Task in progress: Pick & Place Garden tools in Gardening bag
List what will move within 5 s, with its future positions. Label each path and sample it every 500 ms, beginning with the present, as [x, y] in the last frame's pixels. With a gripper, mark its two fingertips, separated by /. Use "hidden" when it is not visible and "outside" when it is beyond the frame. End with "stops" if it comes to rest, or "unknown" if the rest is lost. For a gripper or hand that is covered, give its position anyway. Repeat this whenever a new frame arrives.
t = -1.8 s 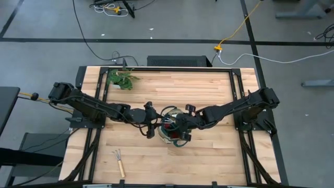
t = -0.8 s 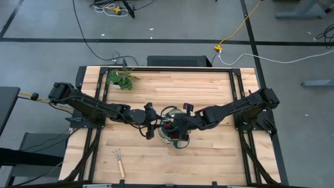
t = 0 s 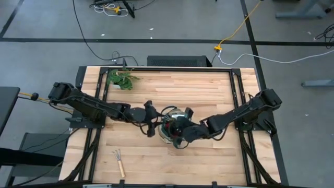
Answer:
robot's left gripper: [164, 118]/[165, 124] [163, 117]/[164, 123] [150, 125]/[151, 130] [137, 144]/[138, 148] [141, 164]/[142, 167] [130, 167]/[131, 169] [116, 169]/[119, 171] [119, 173]/[122, 174] [118, 175]/[125, 177] [118, 170]/[126, 171] [119, 169]/[125, 170]
robot's right gripper: [170, 122]/[170, 122] [172, 122]/[172, 122] [172, 127]/[172, 127] [173, 126]/[173, 126] [174, 127]/[174, 127] [173, 129]/[173, 129] [172, 129]/[172, 129] [173, 132]/[173, 132] stops

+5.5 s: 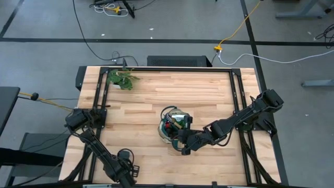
wooden-handled hand cultivator: hidden hidden hidden [148, 122] [161, 116] [172, 112] [177, 114] [181, 117] [183, 119] [181, 120] [180, 122]
robot's left gripper: [122, 170]/[124, 170] [127, 160]/[129, 160] [137, 138]/[138, 139] [144, 117]/[147, 118] [160, 113]/[161, 115] [171, 115]/[172, 117] [176, 118]/[176, 120] [180, 117]/[181, 120] [182, 122]/[182, 125] stops
robot's right gripper: [173, 133]/[173, 133] [174, 130]/[174, 130] [175, 128]/[175, 128] [177, 129]/[177, 129] [179, 129]/[179, 129] [182, 133]/[182, 133] stops

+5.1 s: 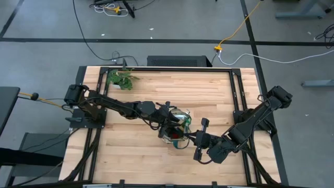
wooden-handled hand cultivator: [180, 122] [180, 125] [180, 126] [180, 126] [180, 127] [180, 127] [180, 127] [180, 128] [179, 129] stops
robot's left gripper: [181, 122]/[181, 125] [182, 125]/[181, 127] [182, 126]/[182, 128] [182, 125]/[182, 127] [182, 125]/[182, 127] [182, 124]/[182, 127] [181, 121]/[181, 129] [177, 116]/[177, 123] stops
robot's right gripper: [184, 134]/[184, 134] [187, 126]/[188, 125] [186, 124]/[188, 120] [184, 124]/[189, 117] [181, 121]/[184, 117] [181, 122]/[181, 120] [182, 122]/[183, 120] [183, 126]/[184, 125] [183, 130]/[184, 129] [181, 134]/[182, 130] [182, 133]/[183, 126]

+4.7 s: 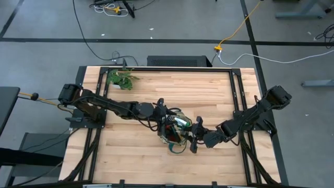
robot's left gripper: [176, 115]/[177, 122] [176, 115]/[177, 122] [172, 109]/[174, 116] [157, 105]/[159, 111] [146, 104]/[148, 110] [137, 105]/[139, 111] [136, 109]/[137, 115] [135, 112]/[136, 117] [135, 112]/[136, 117] [133, 105]/[134, 110] [127, 93]/[128, 97]
robot's right gripper: [180, 135]/[182, 129] [183, 131]/[185, 124] [187, 124]/[190, 116] [196, 118]/[199, 110] [202, 115]/[204, 108] [206, 112]/[209, 105] [207, 113]/[209, 106] [207, 117]/[208, 110] [207, 117]/[208, 110] [210, 109]/[211, 104] [216, 95]/[218, 91]

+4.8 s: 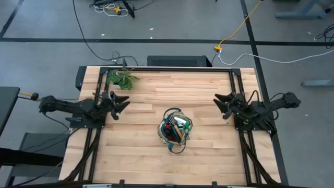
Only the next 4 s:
robot's left gripper: [129, 98]/[130, 102] [126, 90]/[127, 94] [122, 82]/[124, 85] [120, 81]/[123, 83] [121, 82]/[124, 85] [131, 102]/[131, 107] [132, 107]/[131, 113] stops
robot's right gripper: [213, 100]/[215, 95] [219, 89]/[221, 86] [221, 86]/[223, 83] [210, 106]/[211, 99] [210, 116]/[209, 108] stops

